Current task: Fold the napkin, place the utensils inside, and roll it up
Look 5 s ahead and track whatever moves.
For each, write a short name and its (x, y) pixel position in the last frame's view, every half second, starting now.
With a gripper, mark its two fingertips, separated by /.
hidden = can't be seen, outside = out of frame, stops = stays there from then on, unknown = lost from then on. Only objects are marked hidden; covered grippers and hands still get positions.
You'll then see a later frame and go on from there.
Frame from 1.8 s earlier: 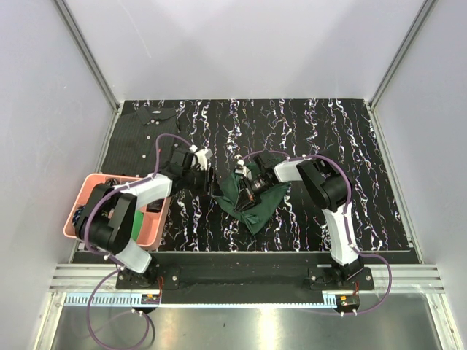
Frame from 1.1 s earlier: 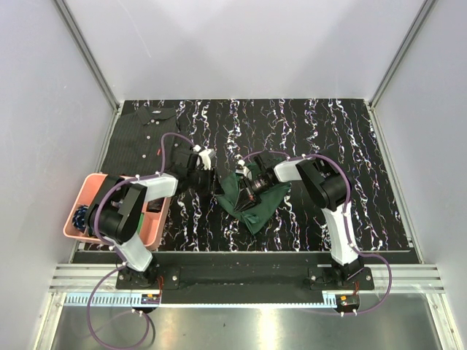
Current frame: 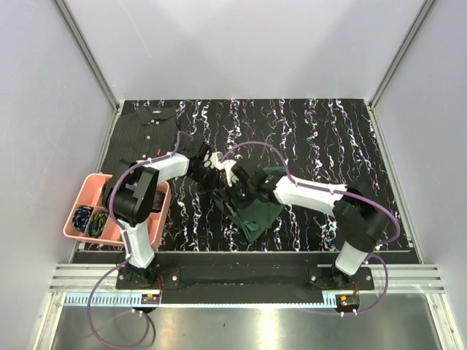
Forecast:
dark green napkin: (253, 201) (252, 205) (251, 211) (255, 213) (257, 212) (259, 211) (260, 209) (258, 203) (255, 200) stops
left gripper: (221, 192)/(217, 193) (220, 194)/(215, 195) (223, 192)/(214, 195) (223, 194)/(212, 195) (229, 194)/(215, 197) (233, 198)/(217, 201) (233, 200)/(217, 202) (227, 203)/(215, 204) (222, 200)/(216, 201) stops
right gripper: (223, 204)/(235, 216) (225, 211)/(235, 222) (230, 214)/(237, 218) (232, 215)/(236, 217) (234, 214)/(239, 216) (237, 214)/(241, 215) (237, 212)/(242, 214) (234, 206)/(239, 208) (247, 187)/(258, 190) (256, 204)/(268, 206) (262, 218)/(271, 219)

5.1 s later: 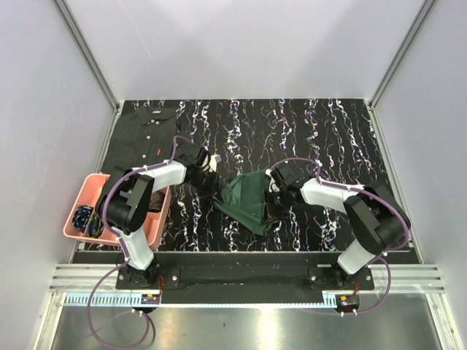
dark green napkin: (251, 201) (251, 201) (251, 201) (250, 201) (249, 203) (245, 205) (245, 208) (250, 210) (252, 211) (252, 207) (251, 200)
left gripper: (220, 199)/(216, 200) (220, 199)/(216, 200) (220, 199)/(216, 200) (220, 198)/(215, 199) (219, 194)/(213, 195) (220, 183)/(207, 185) (220, 182)/(203, 184) (222, 186)/(204, 189) (230, 193)/(215, 196) (226, 196)/(215, 198) (222, 197)/(213, 198)
right gripper: (263, 221)/(272, 221) (253, 211)/(265, 214) (229, 216)/(241, 229) (227, 219)/(239, 232) (231, 220)/(241, 228) (232, 222)/(240, 226) (235, 222)/(242, 223) (242, 221)/(247, 222) (244, 221)/(249, 222) (242, 216)/(248, 217) (240, 208)/(248, 209)

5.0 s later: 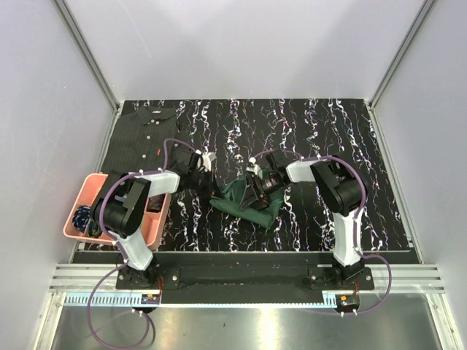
left gripper: (222, 197)/(213, 198) (218, 196)/(211, 196) (217, 195)/(210, 195) (215, 192)/(209, 193) (216, 190)/(208, 191) (220, 188)/(208, 190) (223, 190)/(210, 192) (227, 191)/(212, 193) (228, 192)/(215, 194) stops
right gripper: (239, 208)/(247, 209) (245, 203)/(257, 205) (224, 212)/(239, 226) (218, 217)/(235, 228) (226, 215)/(237, 223) (232, 213)/(240, 219) (237, 211)/(243, 215) (241, 209)/(246, 211) (242, 209)/(247, 210) (240, 208)/(247, 210) (233, 206)/(245, 213)

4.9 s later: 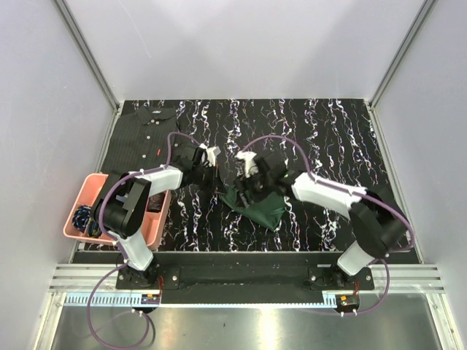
left gripper: (225, 192)/(218, 193) (222, 192)/(217, 193) (225, 187)/(215, 191) (230, 189)/(217, 192) (234, 190)/(218, 192) (231, 191)/(216, 195) (229, 192)/(214, 197) (229, 190)/(216, 195) (228, 190)/(219, 194) stops
right gripper: (236, 203)/(247, 208) (220, 219)/(238, 232) (230, 221)/(241, 230) (237, 218)/(247, 223) (243, 214)/(253, 217) (241, 211)/(248, 214) (239, 209)/(244, 211) (239, 206)/(245, 208) (237, 198)/(247, 203) (234, 192)/(248, 200) (229, 202)/(245, 214)

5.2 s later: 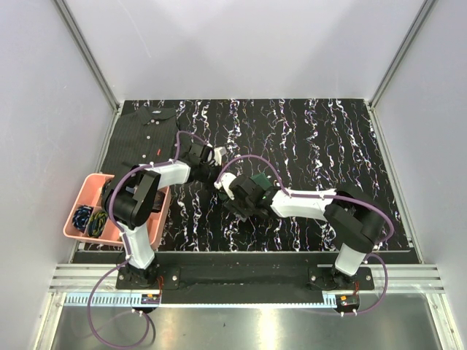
dark green napkin: (252, 197) (252, 196) (252, 197) (250, 206) (249, 207) (248, 208) (248, 209) (247, 207) (246, 205) stops
left gripper: (225, 188)/(220, 190) (225, 187)/(220, 189) (225, 186)/(219, 188) (225, 177)/(214, 179) (222, 180)/(206, 183) (226, 189)/(209, 192) (226, 191)/(212, 194) (223, 195)/(213, 196) (220, 195)/(213, 196) (219, 192)/(211, 194) (221, 189)/(207, 193)
right gripper: (227, 206)/(244, 219) (229, 206)/(246, 218) (232, 206)/(247, 216) (239, 208)/(247, 213) (239, 208)/(248, 209) (239, 208)/(244, 209) (239, 207)/(244, 208) (239, 195)/(248, 198) (233, 198)/(247, 206) (230, 210)/(244, 220) (236, 209)/(245, 213)

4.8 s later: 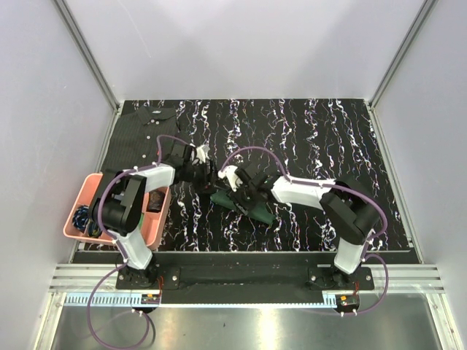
right gripper: (236, 209)/(246, 214) (236, 210)/(245, 211) (236, 209)/(242, 209) (236, 207)/(242, 208) (225, 202)/(238, 212) (222, 204)/(239, 216) (226, 209)/(241, 219) (231, 210)/(243, 215) (236, 211)/(244, 211) (237, 209)/(242, 209) (236, 207)/(242, 207)

